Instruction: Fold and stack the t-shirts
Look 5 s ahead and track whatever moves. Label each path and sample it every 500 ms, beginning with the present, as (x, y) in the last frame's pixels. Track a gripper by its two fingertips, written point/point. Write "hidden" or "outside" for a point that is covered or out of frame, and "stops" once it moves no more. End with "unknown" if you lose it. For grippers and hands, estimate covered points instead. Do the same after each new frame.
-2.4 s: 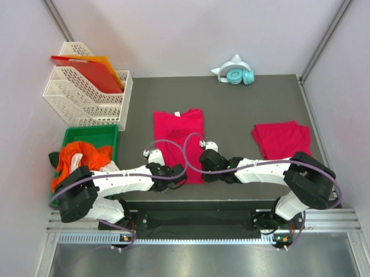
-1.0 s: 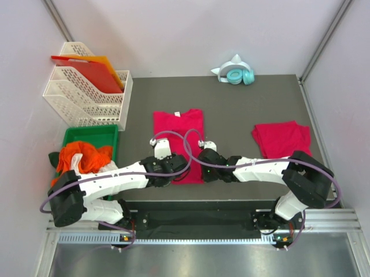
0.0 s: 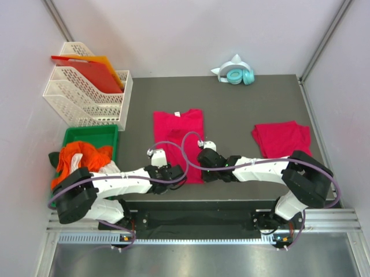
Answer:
red t-shirt with white tag: (179, 147) (179, 147) (181, 153) (182, 143) (182, 136) (182, 131) (181, 128) (181, 127) (182, 128) stops
robot's left gripper: (156, 182)/(168, 179) (165, 179)/(165, 179) (165, 183)/(165, 183) (169, 162)/(169, 162) (161, 138)/(161, 138) (160, 125)/(160, 125) (158, 123)/(163, 122) (161, 120)/(169, 117) (170, 132)/(177, 130) (171, 135)/(177, 134) (167, 131)/(175, 130)
robot's right gripper: (202, 177)/(202, 177) (202, 177)/(202, 177) (205, 184)/(205, 184) (207, 156)/(207, 156) (206, 128)/(206, 128) (202, 113)/(202, 113) (199, 113)/(202, 113) (200, 114)/(201, 114) (195, 131)/(195, 131) (199, 137)/(199, 137) (202, 125)/(212, 126)

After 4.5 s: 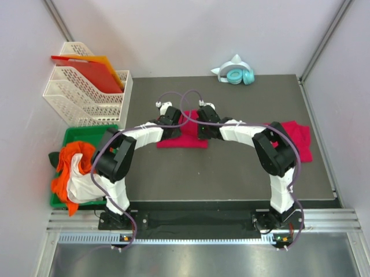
red t-shirt with white tag: (183, 130) (183, 130) (183, 130) (183, 130) (183, 130) (188, 131) (200, 129) (240, 123) (264, 122) (274, 128) (276, 132)
robot's left gripper: (171, 135)/(177, 134) (167, 132)/(175, 130) (166, 137)/(173, 136) (167, 138)/(173, 136) (167, 138)/(173, 136) (167, 137)/(174, 136) (168, 133)/(177, 131) (165, 139)/(173, 136) (168, 144)/(176, 142) (171, 146)/(179, 144) (175, 148)/(183, 147)
robot's right gripper: (199, 137)/(199, 137) (201, 126)/(211, 126) (205, 138)/(214, 140) (202, 134)/(211, 136) (198, 131)/(204, 132) (205, 134)/(205, 134) (218, 122)/(218, 122) (250, 112)/(250, 112) (274, 112)/(274, 112) (288, 119)/(288, 119) (296, 130)/(296, 130)

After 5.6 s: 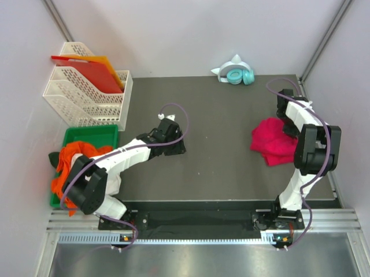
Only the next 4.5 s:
red t-shirt with white tag: (278, 137) (279, 142) (280, 144) (280, 144) (280, 145) (280, 145) (280, 145) (281, 146) (289, 148) (294, 149)
folded red t-shirt: (282, 143) (281, 145) (280, 145) (280, 145) (281, 146) (281, 147) (281, 147) (281, 148) (288, 149) (293, 151)
robot's left gripper: (178, 152)/(185, 150) (177, 153)/(184, 152) (179, 155)/(187, 154) (180, 157)/(187, 156) (179, 159)/(187, 158) (176, 157)/(184, 156) (173, 159)/(181, 158) stops
robot's right gripper: (298, 140)/(299, 140) (298, 149)/(298, 149) (290, 131)/(304, 140) (278, 136)/(278, 136) (275, 151)/(276, 151) (250, 115)/(255, 117) (238, 135)/(240, 136) (248, 141)/(250, 142) (261, 142)/(263, 144) (262, 143)/(264, 144)

